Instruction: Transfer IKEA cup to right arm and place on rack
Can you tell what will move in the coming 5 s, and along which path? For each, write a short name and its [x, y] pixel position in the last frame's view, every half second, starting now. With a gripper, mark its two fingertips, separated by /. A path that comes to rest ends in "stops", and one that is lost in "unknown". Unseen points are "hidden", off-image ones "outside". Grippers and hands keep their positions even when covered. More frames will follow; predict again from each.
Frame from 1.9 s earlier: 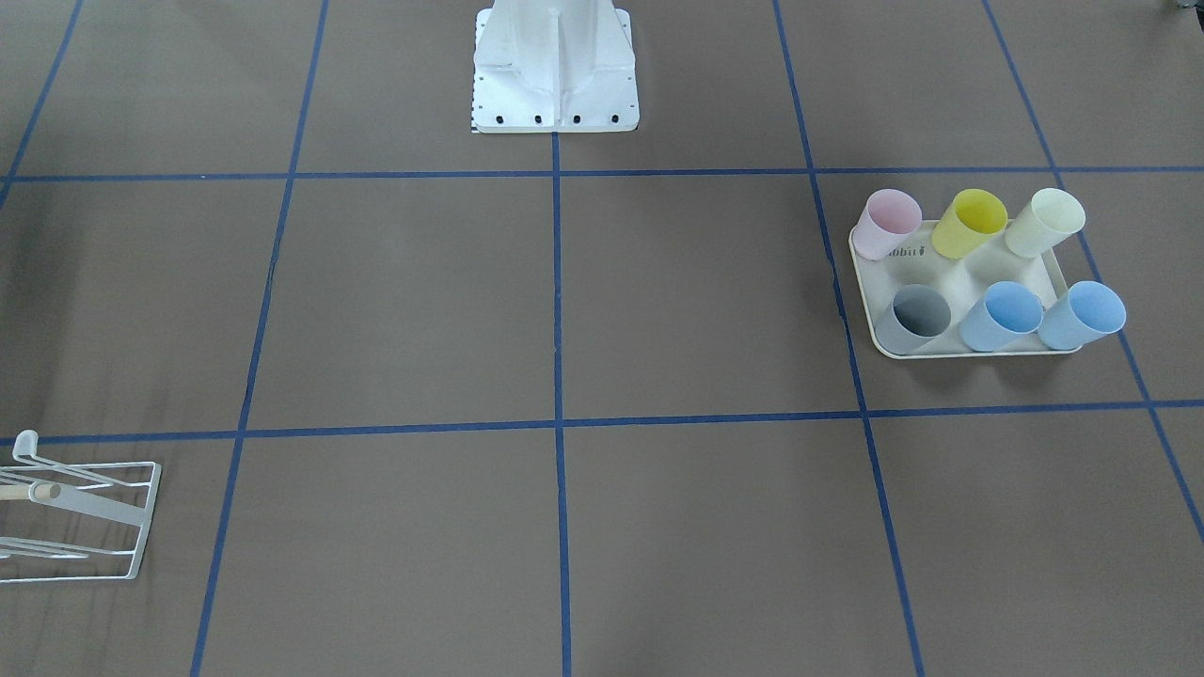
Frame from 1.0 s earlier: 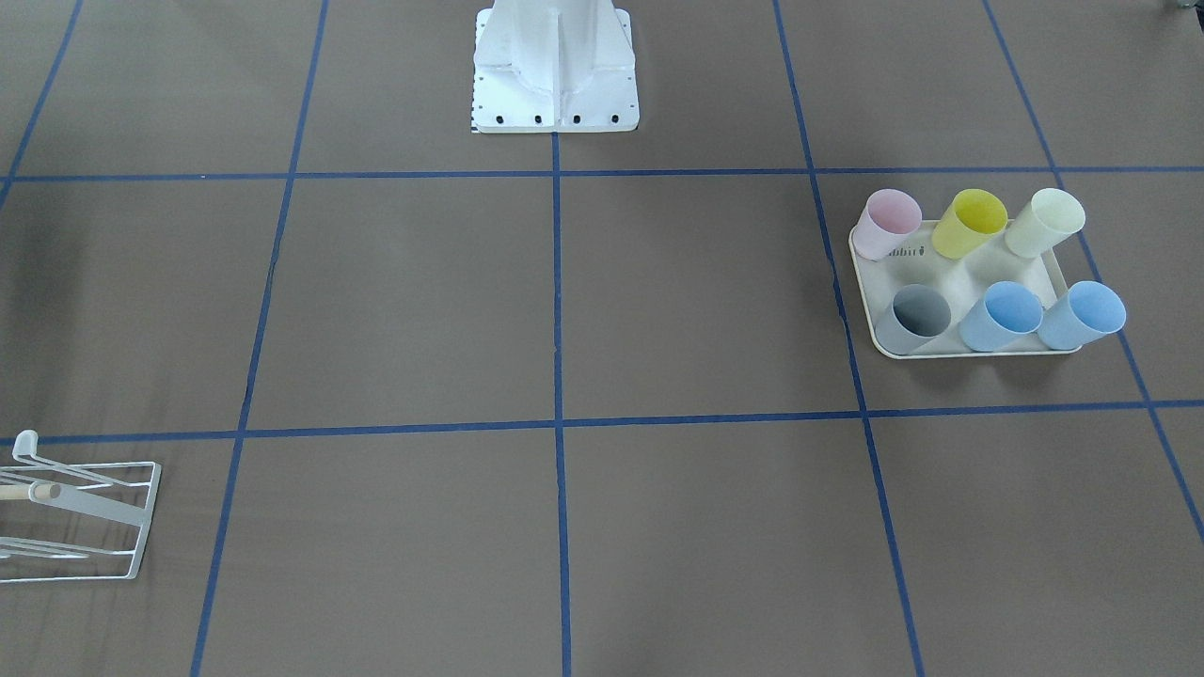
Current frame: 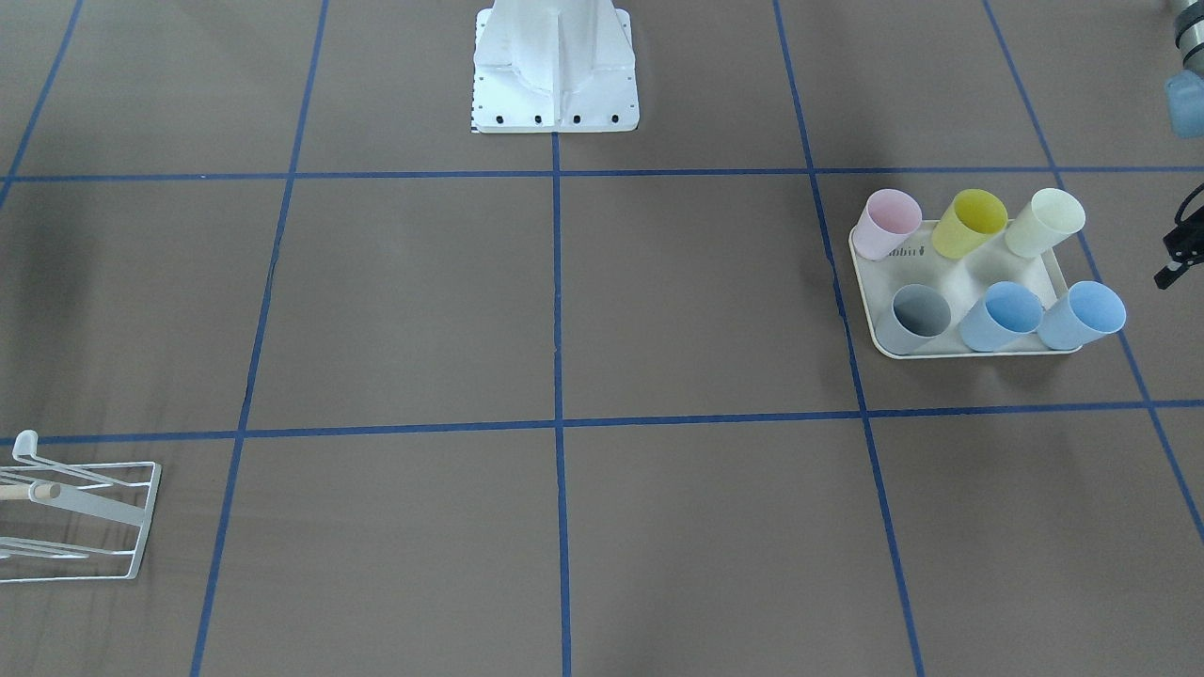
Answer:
white plastic cup: [1044, 222] [1044, 222] [1044, 222] [1044, 222] [1044, 222] [1044, 216] [1044, 203] [1055, 204] [1070, 211] [1006, 212] [848, 208]
robot's left gripper: outside/[1162, 285] [1194, 256]/[1131, 239] [1129, 230]/[1074, 213] [1111, 218]/[1058, 203] [1100, 222]/[1054, 209] [1075, 220]/[1060, 216] [1060, 203]/[1058, 203] [1099, 198]/[1098, 197] [1117, 210]/[1115, 209] [1056, 213]/[1054, 212] [878, 209]/[877, 208]
robot's right gripper: outside outside outside outside outside outside outside outside [33, 356]/outside [190, 377]/[123, 393] [391, 326]/[337, 335]

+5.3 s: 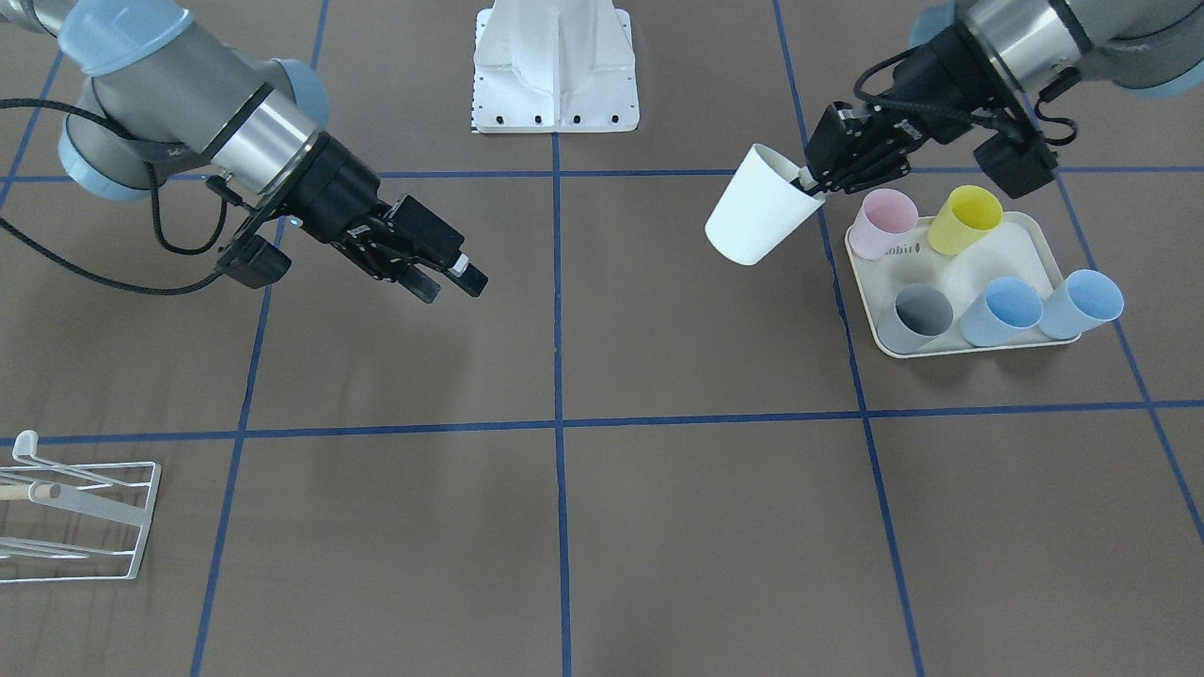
white plastic cup: [762, 205] [704, 194] [646, 182] [587, 171] [556, 179] [528, 189] [500, 200] [309, 297] [162, 362] [90, 384] [19, 405]
robot's left gripper: [787, 205]/[785, 204] [687, 194]/[686, 193] [630, 180]/[630, 179] [591, 177]/[591, 176] [580, 171]/[579, 170] [578, 170]/[577, 167] [611, 187]/[603, 153] [658, 222]/[650, 188] stops
robot's right gripper: [477, 290]/[434, 297] [533, 245]/[520, 246] [538, 217]/[548, 214] [543, 213]/[552, 211] [553, 202]/[557, 206] [557, 202]/[559, 204] [513, 224]/[515, 230] [311, 335]/[298, 346] [44, 406]/outside outside outside

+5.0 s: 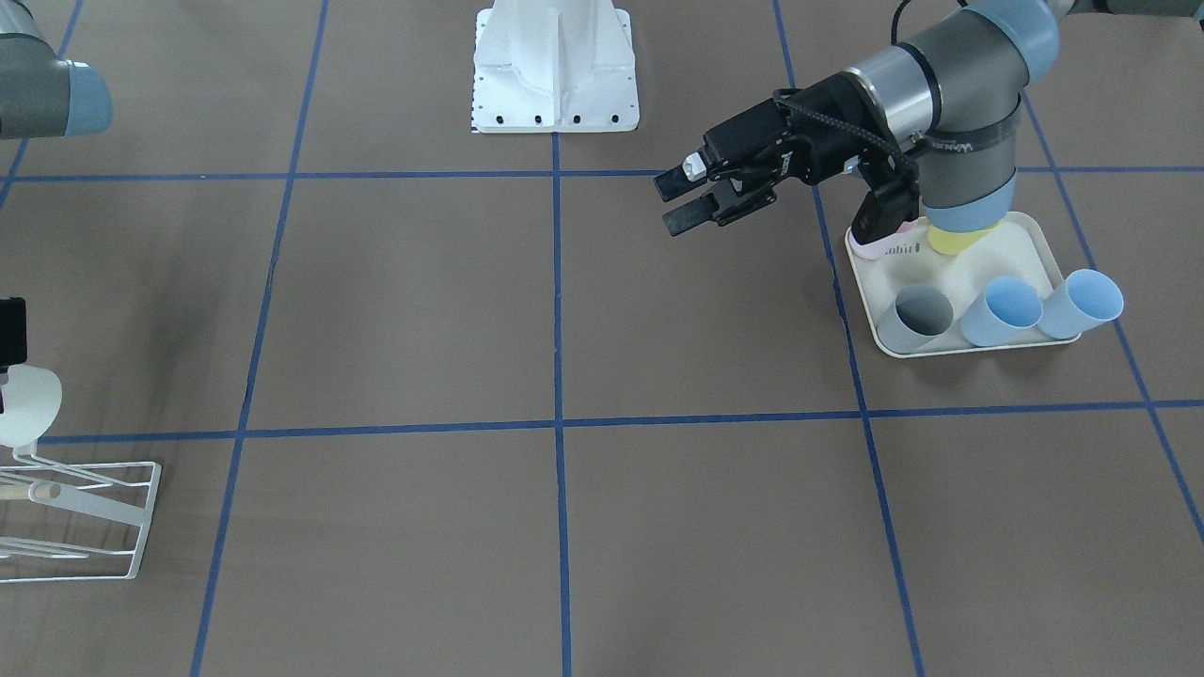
white plastic cup: [19, 404] [19, 412] [18, 420] [16, 429] [19, 435] [31, 437] [44, 439] stops
robot's left gripper: [666, 226]/[657, 192] [666, 225]/[658, 191] [669, 227]/[661, 193] [669, 227]/[662, 193] [670, 227]/[662, 193] [669, 227]/[662, 193] [685, 227]/[677, 192] [862, 234]/[850, 198] [1054, 255]/[1017, 232] [1158, 298]/[1102, 292] [1153, 300]/[1101, 296]
robot's right gripper: outside outside outside outside [3, 439]/outside [24, 446]/outside [57, 428]/outside [83, 371]/outside [101, 331]/[15, 346] [115, 327]/[32, 342] [118, 327]/[36, 343]

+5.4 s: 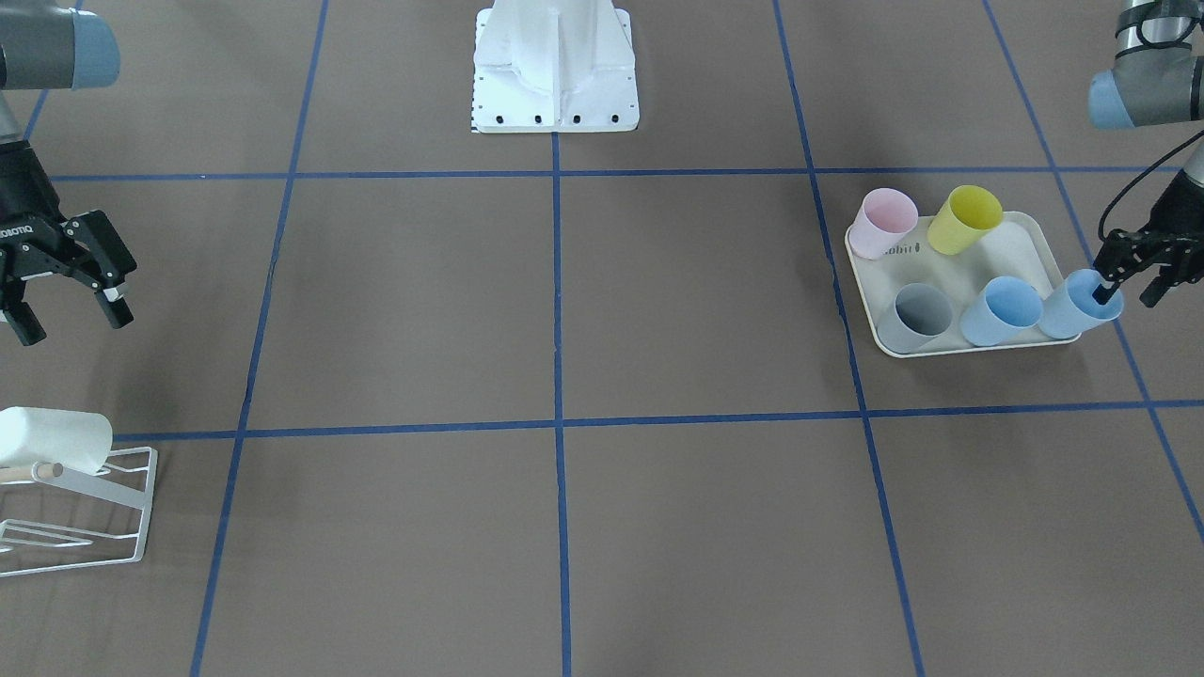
light blue plastic cup: [1080, 305] [1094, 297] [1109, 289] [1123, 281] [1076, 261] [1019, 238] [858, 211] [757, 175] [684, 136] [620, 102] [601, 96]
robot's left gripper: [1144, 303]/[1099, 300] [1128, 309]/[1105, 308] [1113, 308]/[1112, 307] [1155, 284]/[1153, 284] [1180, 261]/[1178, 260] [1079, 244]/[1078, 244] [893, 225]/[892, 224] [756, 208]/[755, 208] [653, 166]/[653, 165] [649, 128]/[649, 127] [632, 116]/[633, 115]
robot's right gripper: [119, 327]/[37, 342] [119, 327]/[37, 343] [120, 327]/[38, 343] [123, 328]/[41, 344] [146, 327]/[69, 342] [214, 316]/[147, 335] [329, 286]/[275, 310] [429, 238]/[383, 268] [487, 187]/[453, 221] [522, 94]/[500, 142] [528, 66]/[509, 118]

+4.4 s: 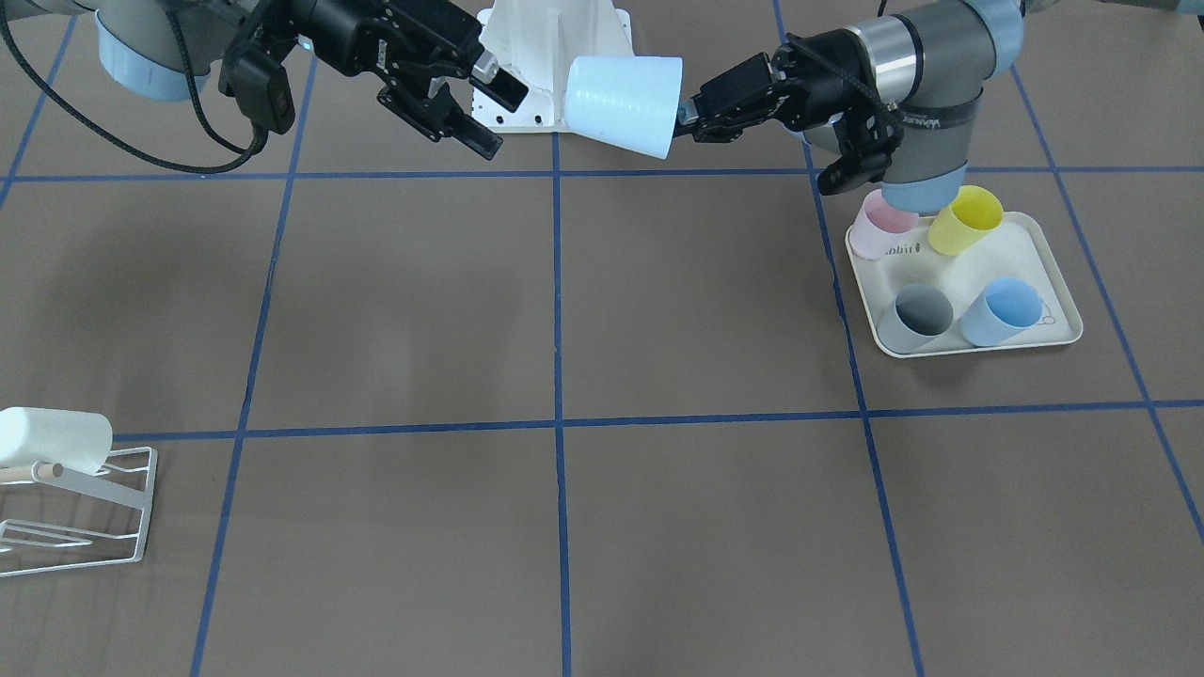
light blue plastic cup: [623, 103] [605, 97] [586, 90] [567, 85] [554, 82] [545, 82] [536, 81] [536, 84] [516, 99] [451, 140] [381, 185]
robot's left gripper: [647, 130]/[647, 130] [637, 116]/[638, 116] [614, 117]/[614, 116] [591, 113]/[591, 112] [577, 108]/[577, 107] [574, 107]/[574, 106] [567, 110]/[567, 109] [565, 113]/[565, 112] [563, 117]/[565, 107] [572, 129]/[578, 107] [587, 145]/[592, 126]
robot's right gripper: [520, 107]/[496, 153] [527, 67]/[509, 119] [532, 61]/[512, 113] [534, 56]/[516, 108] [536, 59]/[519, 107] [536, 57]/[520, 103] [533, 55]/[518, 102] [533, 57]/[520, 99] [530, 63]/[518, 102] [514, 71]/[503, 110] [372, 160]/[365, 192]

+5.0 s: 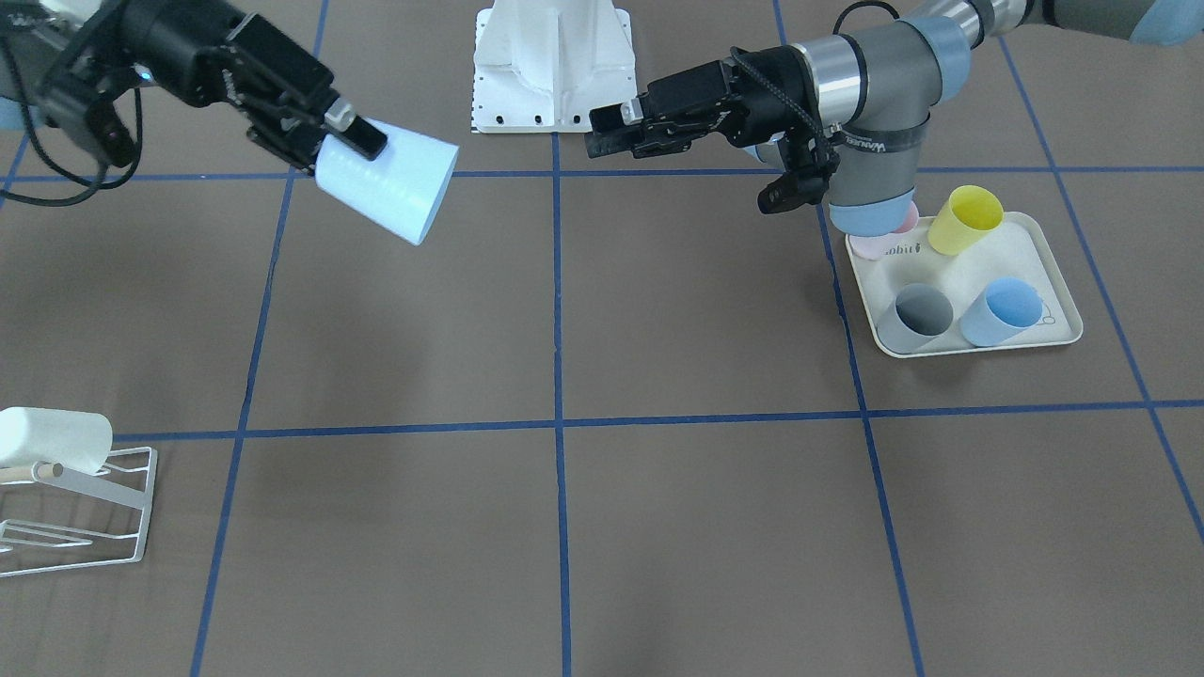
light blue plastic cup: [388, 181] [130, 347] hidden hidden hidden hidden hidden hidden hidden hidden hidden
robot's left gripper: [586, 145]/[591, 125] [616, 175]/[616, 175] [626, 201]/[626, 201] [626, 207]/[626, 207] [630, 215]/[639, 196] stops
robot's right gripper: [378, 155]/[372, 188] [125, 332]/[102, 351] outside outside outside outside outside outside outside outside outside

